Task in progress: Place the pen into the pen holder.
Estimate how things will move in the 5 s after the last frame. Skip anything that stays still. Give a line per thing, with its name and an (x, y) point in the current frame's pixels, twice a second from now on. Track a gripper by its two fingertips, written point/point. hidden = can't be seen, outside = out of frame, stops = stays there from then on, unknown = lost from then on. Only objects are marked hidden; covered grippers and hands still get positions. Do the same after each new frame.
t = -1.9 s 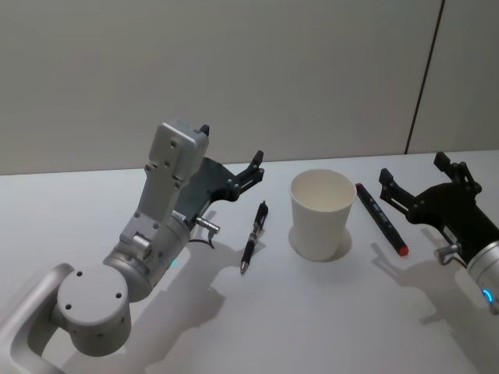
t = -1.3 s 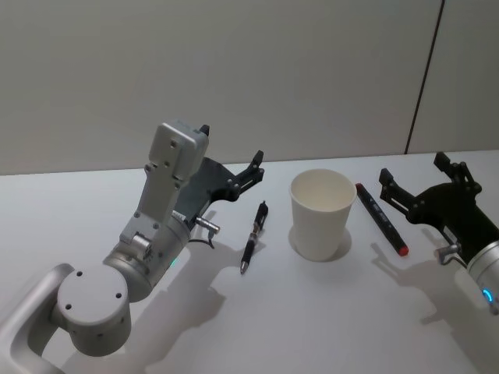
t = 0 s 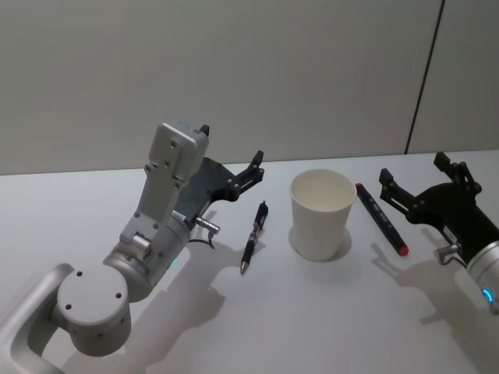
robot's right gripper: (384, 173)/(436, 156) (384, 173)/(436, 156) (384, 173)/(436, 156) (384, 173)/(436, 156) (379, 169)/(431, 151) (369, 151)/(416, 129) (387, 129)/(432, 108) (381, 139)/(424, 120) (371, 169)/(414, 153) (360, 189)/(401, 173) (353, 196)/(394, 180)

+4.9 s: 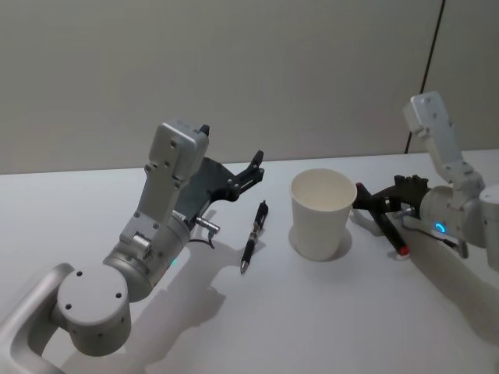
black marker with red ends: (382, 219) (382, 219) (382, 219) (382, 219) (383, 220) (383, 220) (383, 220) (385, 218) (386, 218) (385, 198) (383, 156)
robot's right gripper: (355, 195)/(396, 179) (349, 200)/(390, 185) (347, 202)/(388, 187) (351, 200)/(380, 189) (355, 199)/(377, 191) (357, 199)/(376, 192) (360, 198)/(374, 193) (363, 197)/(371, 194) (363, 197)/(371, 194) (362, 179)/(370, 176) (360, 133)/(369, 129)

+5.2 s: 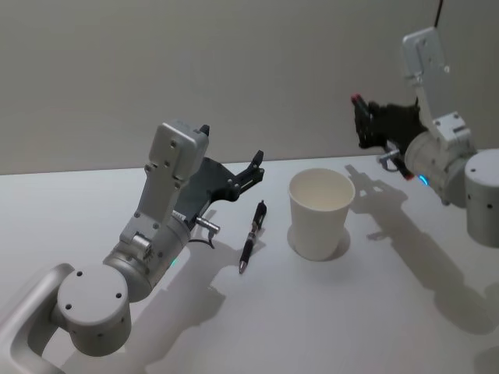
black marker with red ends: (382, 137) (380, 79) (353, 84) (325, 90) (309, 100) (305, 122) (302, 140) (304, 153) (305, 154) (309, 194) (310, 195)
robot's right gripper: (360, 112)/(368, 108) (359, 50)/(369, 45) (335, 33)/(346, 28) (290, 56)/(300, 50) (285, 69)/(295, 63) (280, 91)/(290, 86) (278, 110)/(287, 104) (280, 121)/(289, 115) (281, 123)/(290, 118) (272, 127)/(297, 112) (263, 133)/(309, 107)

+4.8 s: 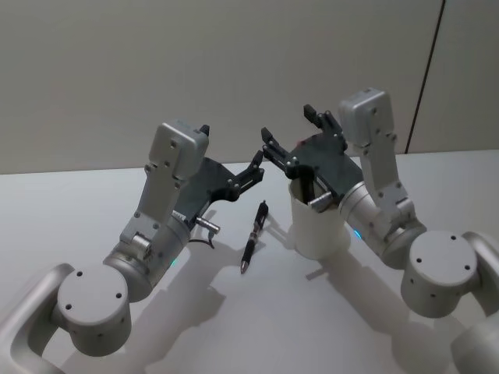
robot's left gripper: (207, 131)/(257, 157) (207, 131)/(257, 157) (207, 131)/(257, 157) (207, 131)/(257, 157) (207, 131)/(257, 157) (203, 142)/(253, 166) (198, 149)/(247, 172) (203, 152)/(251, 175) (201, 165)/(249, 188) (206, 174)/(253, 197) (236, 197)/(281, 221)
robot's right gripper: (265, 131)/(304, 109) (263, 124)/(312, 95) (323, 76)/(379, 49) (370, 100)/(424, 76) (382, 165)/(429, 139) (389, 233)/(430, 207) (395, 268)/(433, 242) (399, 238)/(440, 212) (407, 185)/(454, 159) (423, 119)/(478, 93) (443, 58)/outside

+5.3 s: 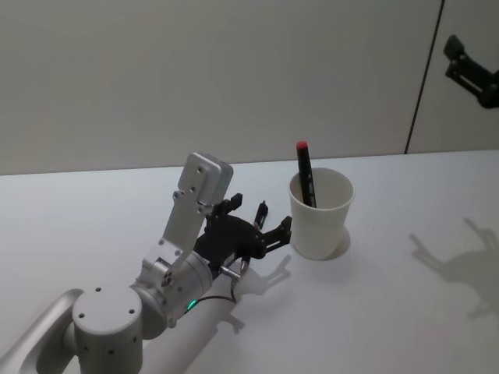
robot's left gripper: (241, 200)/(287, 224) (227, 188)/(274, 209) (220, 187)/(268, 208) (221, 187)/(269, 207) (222, 186)/(269, 207) (222, 188)/(270, 208) (228, 204)/(276, 224) (234, 216)/(280, 237) (232, 226)/(277, 247) (221, 233)/(266, 253) (218, 239)/(263, 256)
robot's right gripper: (450, 42)/outside (454, 32)/outside (455, 29)/outside (450, 36)/outside (455, 59)/outside (462, 70)/outside (463, 71)/outside (464, 75)/outside stops

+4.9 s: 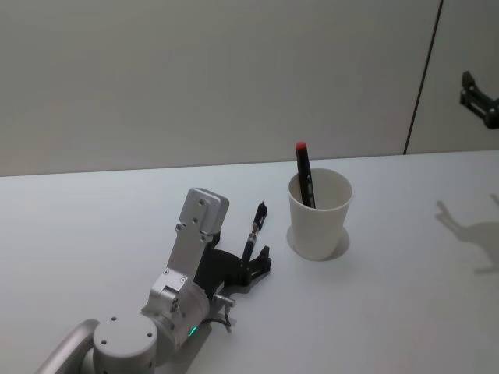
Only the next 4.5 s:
robot's left gripper: (218, 238)/(264, 256) (218, 241)/(263, 258) (219, 242)/(261, 258) (221, 244)/(260, 258) (223, 245)/(258, 257) (225, 246)/(255, 257) (227, 247)/(253, 256) (229, 248)/(251, 256) (231, 249)/(248, 255) (233, 250)/(246, 255)

